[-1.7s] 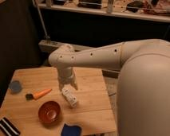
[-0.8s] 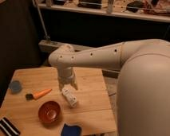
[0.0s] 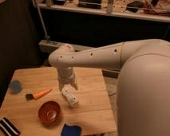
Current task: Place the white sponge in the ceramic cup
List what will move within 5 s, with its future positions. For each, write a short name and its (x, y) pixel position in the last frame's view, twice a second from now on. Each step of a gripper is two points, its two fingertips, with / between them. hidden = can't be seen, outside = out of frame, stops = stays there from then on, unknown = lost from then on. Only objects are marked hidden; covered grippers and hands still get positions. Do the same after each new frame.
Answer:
robot's right gripper: (60, 90)/(77, 88) (60, 90)/(77, 88) (60, 90)/(77, 88) (60, 98)/(77, 92) (61, 118)/(78, 108) (61, 128)/(76, 114) (61, 134)/(75, 119) outside/(71, 123) outside/(70, 124) outside/(70, 124) outside/(68, 124)

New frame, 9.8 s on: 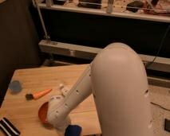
blue and white sponge: (72, 131) (71, 125) (70, 119) (69, 112) (62, 106) (50, 101) (42, 98) (33, 94) (25, 89) (19, 84) (16, 82)
robot's right gripper: outside/(67, 123) (60, 134)/(67, 121) (59, 126)/(66, 114) (58, 114)/(62, 107) (54, 105)/(58, 98) (42, 101)/(45, 95) (34, 100)/(37, 93) (25, 96)/(28, 90) (17, 91)/(20, 85) (10, 84)/(14, 78) (6, 81)/(11, 75)

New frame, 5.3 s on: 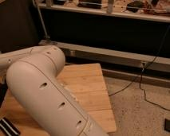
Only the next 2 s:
robot's right gripper: (4, 79)/(9, 74) (1, 78)/(6, 73) outside/(5, 74) (2, 82)/(7, 77) (4, 83)/(7, 78)

